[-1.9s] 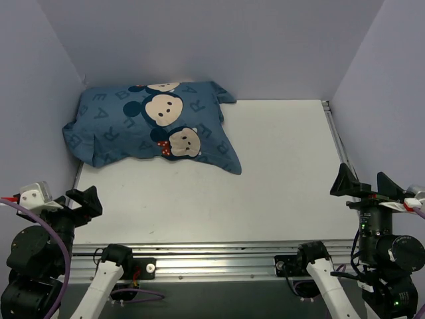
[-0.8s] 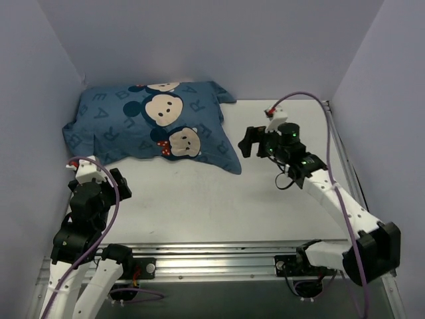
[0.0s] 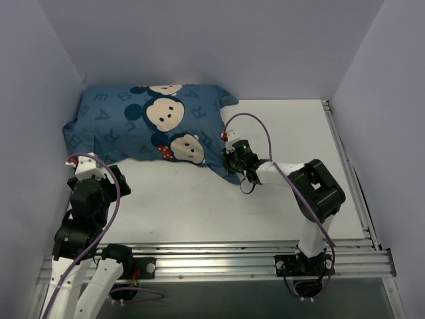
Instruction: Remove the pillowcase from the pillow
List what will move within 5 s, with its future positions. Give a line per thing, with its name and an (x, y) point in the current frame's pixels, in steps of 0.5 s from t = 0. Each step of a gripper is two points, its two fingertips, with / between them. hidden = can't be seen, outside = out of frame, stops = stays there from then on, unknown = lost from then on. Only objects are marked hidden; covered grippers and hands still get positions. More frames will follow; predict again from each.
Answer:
blue cartoon-print pillowcase: (153, 126) (167, 154) (166, 154) (169, 157) (180, 167) (195, 182) (195, 182) (204, 179) (245, 153) (242, 155) (235, 166)
robot's left gripper: (97, 185)/(123, 177) (111, 182)/(135, 174) (119, 170)/(140, 159) (130, 161)/(149, 150) (135, 165)/(153, 154) (138, 161)/(157, 151) (143, 167)/(162, 157) (157, 173)/(173, 164) (199, 158)/(215, 151) (187, 176)/(204, 167) (153, 164)/(174, 157)
robot's right gripper: (223, 165)/(223, 165) (207, 215)/(211, 212) (206, 161)/(227, 152) (203, 147)/(209, 144) (212, 181)/(212, 181) (223, 181)/(240, 174) (216, 144)/(233, 144) (209, 152)/(209, 152) (229, 116)/(229, 116) (217, 151)/(217, 151) (199, 184)/(217, 171)

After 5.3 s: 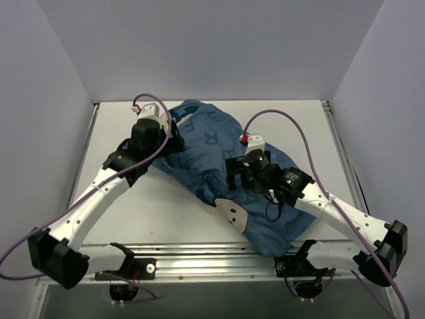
blue cartoon-print pillowcase: (230, 173) (232, 167) (234, 158) (234, 158) (234, 158) (234, 158) (234, 158) (240, 157) (248, 157) (250, 158) (253, 158)
robot's left gripper: (159, 145)/(182, 140) (160, 171)/(179, 162) (151, 174)/(170, 167) (150, 175)/(170, 168) (144, 163)/(165, 155) (146, 162)/(167, 155) (147, 162)/(168, 156) (146, 158)/(166, 152) (162, 158)/(180, 155) (173, 152)/(185, 149) (179, 161)/(179, 161)
robot's right gripper: (228, 179)/(251, 174) (256, 157)/(277, 163) (226, 142)/(249, 140) (207, 200)/(228, 191) (210, 187)/(232, 181) (244, 179)/(265, 180) (252, 181)/(273, 188) (227, 147)/(248, 150) (242, 140)/(263, 140) (199, 151)/(217, 146) (223, 156)/(223, 156)

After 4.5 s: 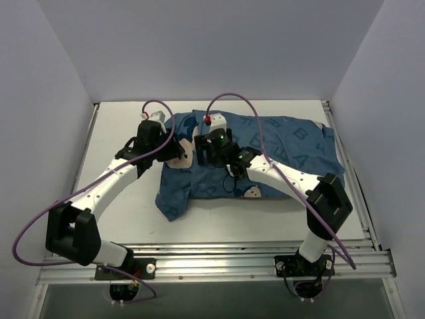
blue cartoon-print pillowcase: (250, 158) (253, 158) (248, 154) (247, 152) (247, 151) (247, 150) (246, 144) (242, 138) (241, 137) (241, 138) (232, 135)
white pillow: hidden (254, 156) (248, 152) (247, 151) (247, 150) (247, 149) (246, 143) (244, 136) (243, 136) (243, 137) (234, 134)
robot's left gripper: (174, 152)/(185, 149) (179, 161)/(179, 161) (164, 176)/(164, 176) (172, 176)/(172, 176) (171, 178)/(171, 178) (171, 181)/(171, 181) (172, 179)/(172, 179) (177, 179)/(177, 179) (175, 175)/(190, 170) (183, 166)/(187, 164) (192, 178)/(192, 178)
robot's right gripper: (200, 153)/(217, 149) (224, 156)/(224, 156) (243, 156)/(243, 156) (198, 157)/(219, 150) (189, 165)/(207, 157) (187, 170)/(208, 161) (202, 152)/(202, 152) (208, 138)/(208, 138) (200, 147)/(200, 147) (199, 148)/(199, 148) (193, 144)/(194, 144)

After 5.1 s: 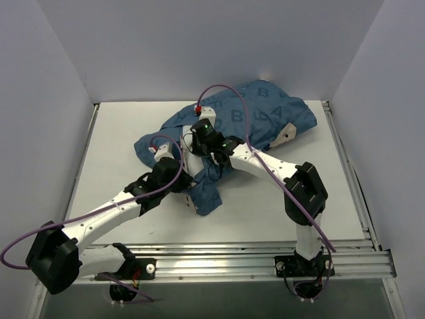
robot's left gripper: (192, 179)/(192, 179) (199, 176)/(199, 176) (199, 184)/(199, 184) (199, 187)/(199, 187) stops
robot's right gripper: (193, 143)/(193, 143) (204, 135)/(204, 135) (202, 149)/(212, 147) (223, 171)/(232, 170) (224, 172)/(240, 172) (199, 176)/(217, 174) (222, 173)/(240, 176) (202, 171)/(218, 170) (208, 175)/(228, 176) (200, 182)/(221, 180) (202, 177)/(202, 177)

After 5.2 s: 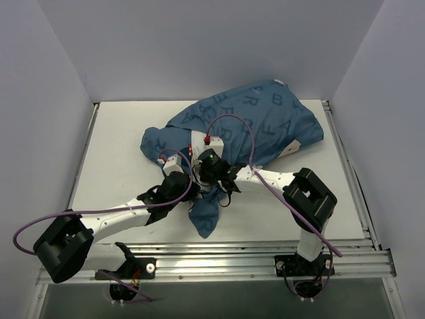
blue cartoon-print pillowcase: (234, 138) (232, 132) (233, 130) (234, 136) (237, 147) (240, 148) (243, 147) (248, 145) (251, 144) stops
white pillow: (236, 136) (235, 131) (236, 129) (236, 136) (238, 148) (240, 148) (243, 147) (248, 145) (252, 144) stops
robot's left gripper: (200, 187)/(200, 187) (198, 181)/(198, 181) (202, 175)/(202, 175) (201, 174)/(201, 174) (191, 191)/(191, 191) (172, 187)/(189, 181) (163, 164)/(180, 159) (170, 159)/(185, 155) (181, 147)/(196, 145) (193, 146)/(198, 146) (170, 158)/(171, 158)
robot's right gripper: (201, 172)/(202, 172) (206, 155)/(207, 155) (207, 138)/(208, 139) (214, 122)/(215, 123) (236, 106)/(236, 106) (227, 178)/(238, 176) (185, 166)/(206, 153) (208, 164)/(211, 163) (214, 164)/(214, 164) (213, 166)/(214, 166) (234, 170)/(234, 170)

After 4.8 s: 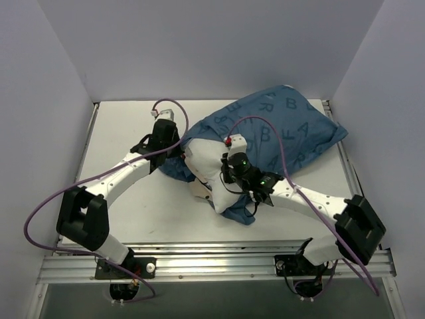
blue cartoon-print pillowcase: (252, 144) (255, 149) (251, 153) (251, 154) (203, 152) (183, 145) (181, 143) stops
white pillow: (253, 145) (254, 151) (250, 156) (250, 156) (212, 153) (192, 145) (189, 143) (190, 142) stops
robot's left gripper: (180, 148)/(180, 148) (174, 173)/(174, 173) (155, 148)/(171, 140) (194, 157)/(209, 154) (195, 186)/(210, 184) (193, 170)/(208, 165) (191, 167)/(209, 166) (184, 187)/(203, 187) (187, 191)/(205, 191) (191, 191)/(207, 192) (199, 182)/(199, 182)
robot's right gripper: (224, 169)/(224, 169) (241, 172)/(241, 172) (235, 170)/(253, 167) (254, 156)/(275, 161) (207, 142)/(225, 138) (206, 132)/(227, 128) (225, 174)/(248, 174) (216, 183)/(235, 185) (220, 187)/(221, 187) (218, 181)/(219, 181) (224, 176)/(225, 176)

